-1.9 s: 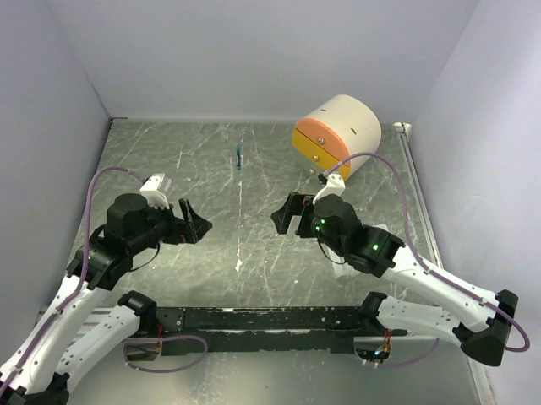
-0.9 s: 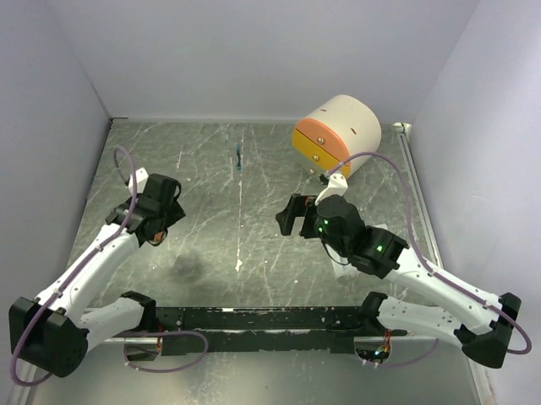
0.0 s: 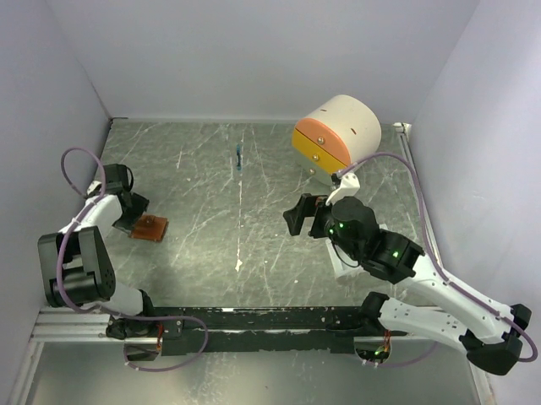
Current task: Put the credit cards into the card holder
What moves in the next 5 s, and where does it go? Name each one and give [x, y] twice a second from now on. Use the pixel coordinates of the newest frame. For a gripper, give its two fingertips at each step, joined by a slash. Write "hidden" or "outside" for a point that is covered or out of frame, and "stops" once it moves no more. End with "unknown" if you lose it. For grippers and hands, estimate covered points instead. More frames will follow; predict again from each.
brown leather card holder: [149, 228] [155, 225] [184, 219] [227, 234] [238, 245] stops
robot's left gripper: [134, 228]/[144, 211] [140, 227]/[150, 211] [175, 215]/[187, 203] [221, 233]/[236, 225] [219, 224]/[240, 217] [172, 213]/[198, 209] [153, 216]/[180, 210] [151, 217]/[178, 211] [146, 218]/[171, 212] [156, 220]/[180, 213] [191, 244]/[210, 238]
robot's right gripper: [285, 213]/[315, 210] [287, 210]/[317, 207] [287, 205]/[319, 203] [286, 206]/[317, 205] [274, 221]/[300, 219] [256, 239]/[272, 234] [238, 241]/[248, 236] [233, 241]/[242, 236] [237, 240]/[242, 237] [241, 238]/[241, 238] [249, 242]/[250, 241]

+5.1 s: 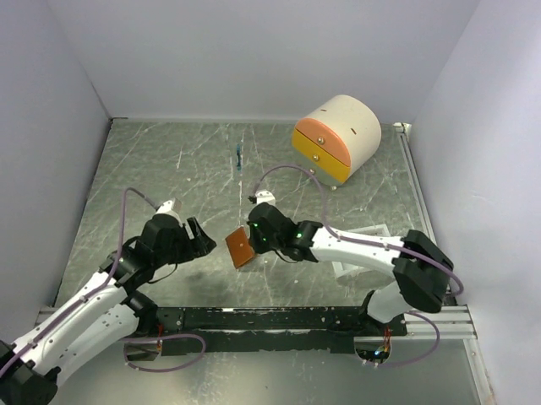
brown leather card holder: [241, 248] [242, 249] [242, 254] [250, 246] [253, 246] stops
robot's left gripper: [196, 249]/[215, 243] [210, 254]/[227, 248] [210, 252]/[226, 247] [213, 257]/[229, 252] [219, 251]/[234, 246] [219, 252]/[233, 249] [220, 249]/[233, 245] [217, 244]/[228, 239] [221, 250]/[231, 245] [229, 249]/[235, 246] [237, 248]/[240, 246]
robot's right gripper: [250, 242]/[251, 242] [245, 243]/[245, 243] [249, 238]/[250, 238] [274, 236]/[275, 236] [280, 241]/[280, 241] [281, 243]/[282, 243] [285, 248]/[285, 248] stops

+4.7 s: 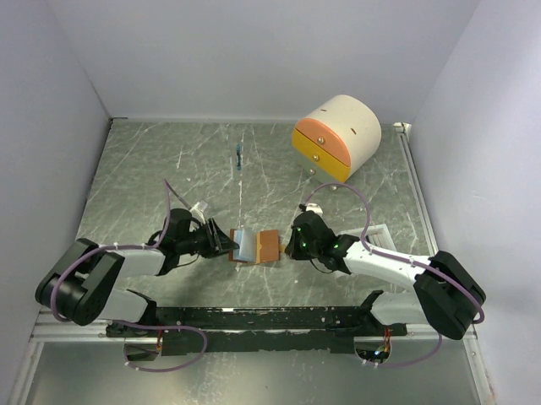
brown leather card holder: [255, 246] [256, 244] [256, 242] [254, 248] [251, 254] [249, 256] stops
robot's left gripper: [233, 248]/[238, 245] [240, 246]/[240, 246] [237, 243]/[237, 243] [234, 250]/[234, 250] [233, 254]/[233, 254] [232, 256]/[232, 256] [231, 257]/[231, 257] [231, 256]/[231, 256] [229, 257]/[233, 256] [229, 254]/[235, 252] [231, 252]/[234, 251]
robot's right gripper: [287, 250]/[287, 250] [286, 250]/[287, 251] [272, 232]/[284, 232] [238, 241]/[250, 241] [244, 248]/[252, 248] [251, 256]/[258, 256] [249, 259]/[254, 258] [250, 260]/[253, 260] [249, 260]/[253, 260] stops

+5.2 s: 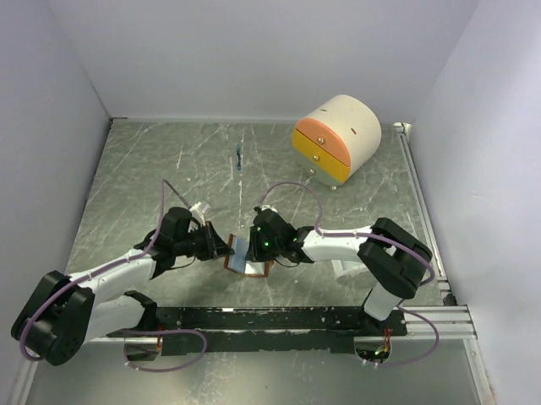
robot's right gripper: [246, 258]/[249, 258] [246, 258]/[249, 258] [240, 256]/[250, 255] [233, 264]/[245, 263] [228, 267]/[234, 265] [226, 267]/[233, 265] [234, 266]/[236, 265] [237, 264]/[241, 263] [231, 263]/[243, 260] [227, 265]/[239, 262] [234, 266]/[243, 263]

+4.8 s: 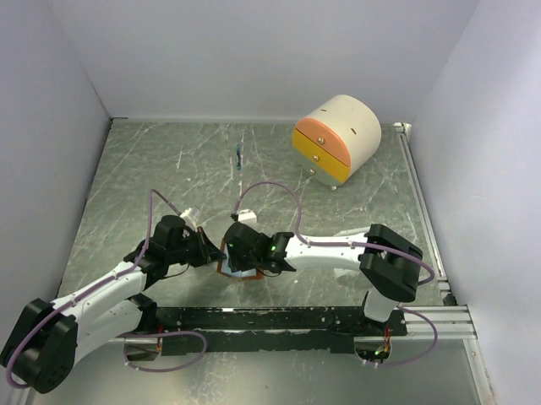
brown leather card holder: [241, 262] [241, 262] [241, 262] [242, 262] [243, 262] [243, 262] [244, 262] [239, 255] [231, 248] [236, 252] [241, 257]
robot's left gripper: [225, 256]/[225, 256] [225, 256]/[225, 256] [223, 257]/[227, 255] [226, 256]/[226, 255] [226, 256]/[229, 254] [228, 256]/[230, 255] [230, 255]/[230, 255] [225, 248]/[225, 248] [219, 236]/[219, 236] [227, 244]/[227, 244] [233, 251]/[233, 251]
robot's right gripper: [230, 264]/[240, 262] [238, 267]/[247, 265] [241, 268]/[249, 266] [243, 269]/[250, 267] [243, 269]/[251, 267] [244, 270]/[251, 268] [244, 270]/[251, 268] [240, 267]/[250, 265] [234, 257]/[248, 255] [247, 259]/[261, 257] [254, 253]/[268, 251]

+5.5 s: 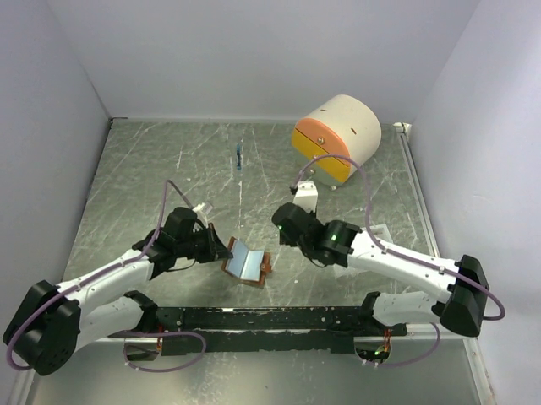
white card tray: [362, 251] [362, 251] [362, 251] [362, 251] [362, 251] [362, 251] [362, 251] [361, 249] [361, 248] [358, 243] [355, 240]
robot's right gripper: [284, 229]/[297, 228] [318, 211]/[331, 211] [344, 217]/[357, 216] [342, 213]/[356, 215] [344, 230]/[359, 235] [342, 226]/[352, 239] [350, 224]/[356, 237] [347, 226]/[350, 233] [346, 224]/[350, 231] [345, 227]/[347, 231] [332, 220]/[334, 223]

